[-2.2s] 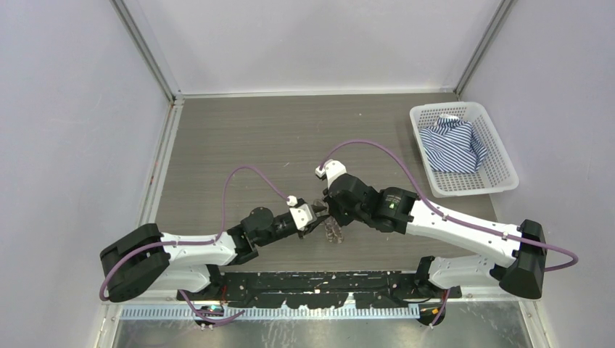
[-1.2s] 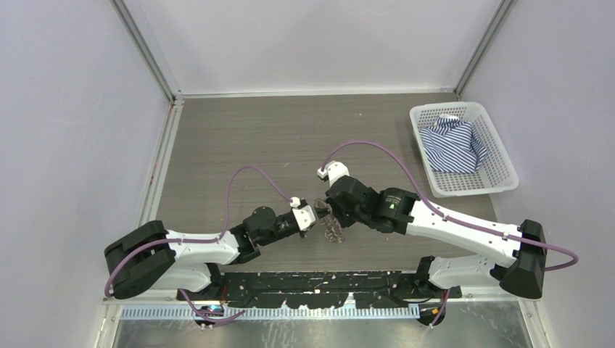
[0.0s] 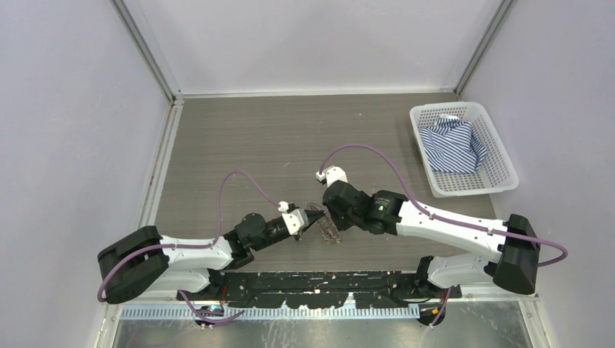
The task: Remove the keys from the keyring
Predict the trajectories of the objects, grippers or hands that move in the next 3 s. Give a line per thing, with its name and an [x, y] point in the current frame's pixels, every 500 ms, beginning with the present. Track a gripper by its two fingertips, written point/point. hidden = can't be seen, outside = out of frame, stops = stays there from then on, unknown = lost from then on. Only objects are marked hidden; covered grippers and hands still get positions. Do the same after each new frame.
large metal ring with small keyrings: [324, 223] [325, 225] [336, 218] [341, 214] stops
robot's left gripper: [325, 212]/[325, 213] [324, 210]/[324, 210] [320, 205]/[320, 205] [317, 203]/[319, 206] [285, 187]/[304, 195] [281, 182]/[309, 193] [284, 172]/[313, 182]
robot's right gripper: [336, 217]/[337, 216] [335, 218]/[336, 217] [348, 205]/[349, 205] [344, 199]/[345, 198] [359, 183]/[360, 183] [367, 175]/[377, 177] [362, 166]/[386, 173]

